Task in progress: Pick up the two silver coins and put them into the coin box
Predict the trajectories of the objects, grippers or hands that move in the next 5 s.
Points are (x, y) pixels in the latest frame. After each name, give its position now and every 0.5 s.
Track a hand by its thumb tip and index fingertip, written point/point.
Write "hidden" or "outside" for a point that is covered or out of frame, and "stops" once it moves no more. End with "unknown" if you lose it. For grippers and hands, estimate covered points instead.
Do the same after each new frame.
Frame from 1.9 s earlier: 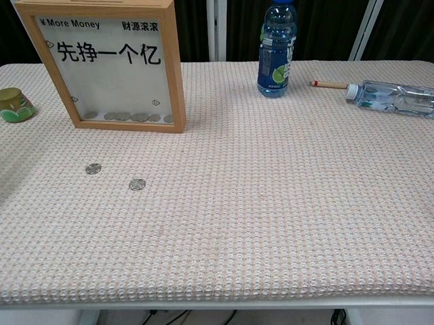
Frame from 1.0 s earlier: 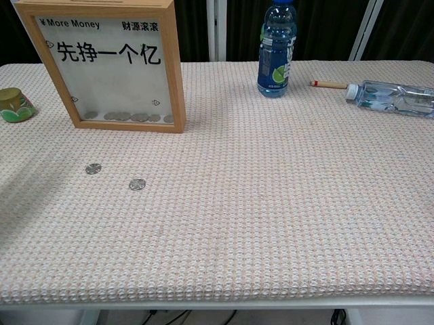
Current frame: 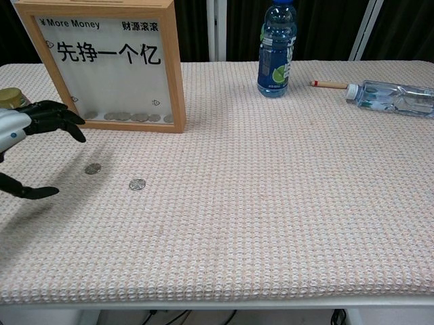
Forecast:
silver coin: (94, 169) (94, 169) (94, 169) (93, 169) (93, 168) (93, 168) (95, 167) (96, 167) (97, 165) (97, 159) (92, 153)
left robot hand: (58, 190)/(85, 141) (73, 193)/(97, 148) (81, 187)/(99, 156) (86, 183)/(100, 163) (87, 179)/(100, 165) (90, 175)/(102, 166) (95, 171)/(105, 165) (98, 170)/(106, 162) (100, 168)/(100, 162) (98, 160)/(98, 157) (93, 154)/(93, 150)

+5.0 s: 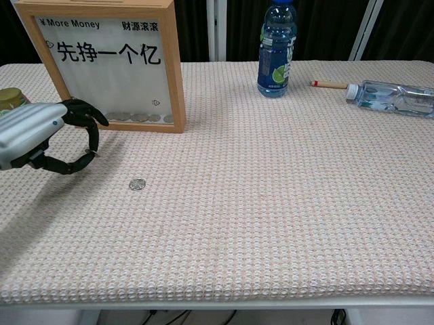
silver coin: (92, 153) hidden hidden hidden hidden hidden hidden (130, 114) (149, 117) stops
left robot hand: (93, 154)/(93, 150) outside outside outside outside outside (96, 0)/(97, 0) (83, 1)/(90, 0) outside (0, 88)/(15, 70) (59, 146)/(78, 131)

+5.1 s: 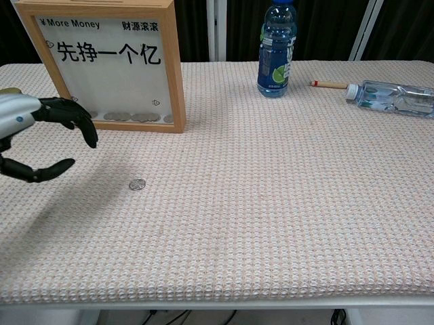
left robot hand: (73, 160)/(94, 147) (113, 192)/(131, 175) (123, 199)/(140, 179) (126, 196)/(141, 179) (126, 195)/(141, 182) (128, 192)/(142, 184) (132, 189)/(144, 183) (137, 185)/(144, 183) (140, 186)/(142, 179) (136, 186)/(137, 179) (138, 182)/(138, 178)

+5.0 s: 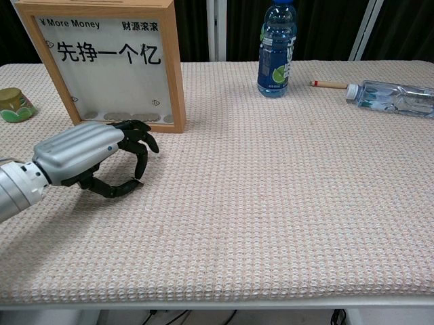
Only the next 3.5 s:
silver coin: (137, 181) (116, 150) hidden hidden hidden hidden hidden (121, 108)
left robot hand: (138, 182)/(138, 178) (116, 152)/(115, 148) outside outside outside outside (87, 0)/(89, 0) outside

